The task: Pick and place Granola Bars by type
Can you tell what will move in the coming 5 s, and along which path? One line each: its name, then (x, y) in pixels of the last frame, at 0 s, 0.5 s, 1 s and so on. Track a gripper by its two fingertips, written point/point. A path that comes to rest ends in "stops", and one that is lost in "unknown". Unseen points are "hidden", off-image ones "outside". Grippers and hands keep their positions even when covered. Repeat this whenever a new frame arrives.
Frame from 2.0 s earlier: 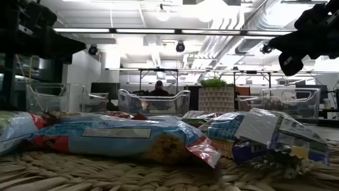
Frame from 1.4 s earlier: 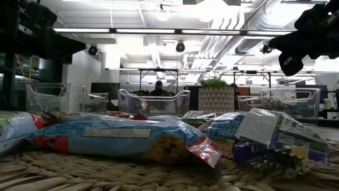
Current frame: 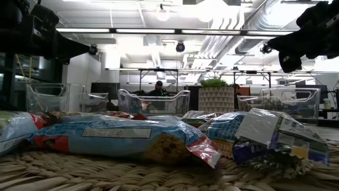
robot's right gripper: (269, 44)/(269, 44) (268, 37)/(268, 37) (270, 21)/(270, 21) outside outside outside (193, 2)/(200, 10) (197, 46)/(207, 52) (209, 68)/(217, 69) (226, 90)/(237, 94) (212, 105)/(223, 110)

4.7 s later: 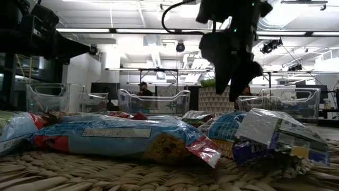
silver-wrapped granola bar: (208, 117) (208, 117) (208, 117) (208, 117) (209, 117) (209, 117) (209, 109) (192, 75) (181, 25) hidden hidden
robot's right gripper: (219, 97)/(230, 103) (210, 111)/(221, 116) (209, 120)/(220, 123) (210, 130)/(220, 131) (214, 131)/(220, 131) (217, 131)/(220, 131) (211, 114)/(214, 116) (188, 78)/(191, 81) (170, 19)/(172, 24) outside outside

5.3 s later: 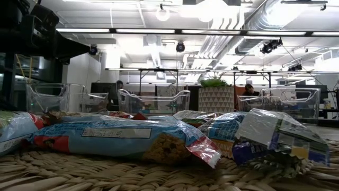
silver-wrapped granola bar: hidden hidden hidden hidden hidden (255, 40) (256, 55) (264, 81) (270, 100) (271, 106) hidden
robot's right gripper: outside outside outside outside outside (251, 44)/(255, 43) (254, 61)/(258, 60) (262, 80)/(266, 79) (274, 100)/(279, 100) (270, 101)/(277, 101) (258, 85)/(268, 86)

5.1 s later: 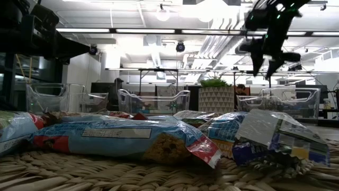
robot's right gripper: (254, 77)/(264, 79) (241, 23)/(247, 30) outside outside outside (118, 26)/(122, 34) (94, 66)/(102, 73) (86, 90)/(94, 94) (85, 104)/(94, 102) (78, 109)/(90, 108) (77, 119)/(89, 117)

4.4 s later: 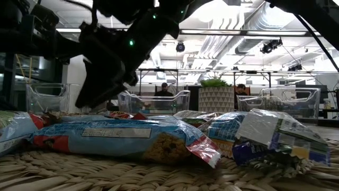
light blue granola bar: (82, 118) (82, 118) (82, 118) (79, 118) (71, 116) (62, 108) (44, 54) hidden hidden hidden hidden
woven tray of granola bars: (167, 159) (167, 159) (167, 159) (169, 159) (173, 160) (176, 160) stops
robot's right gripper: (80, 107)/(91, 107) (77, 116)/(89, 114) (76, 126)/(89, 124) (81, 127)/(89, 126) (83, 127)/(89, 127) (73, 106)/(79, 108) (59, 57)/(64, 63) outside outside outside outside

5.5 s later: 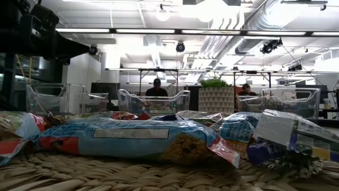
light blue granola bar: hidden hidden (258, 59) (269, 86) (275, 108) hidden hidden hidden hidden hidden hidden
robot's right gripper: outside (249, 22)/(253, 21) (260, 61)/(264, 60) (272, 98)/(276, 96) (275, 110)/(280, 109) (271, 112)/(280, 109) (262, 87)/(274, 86) (232, 18)/(237, 28) outside outside/(191, 1) (171, 16)/(182, 27)

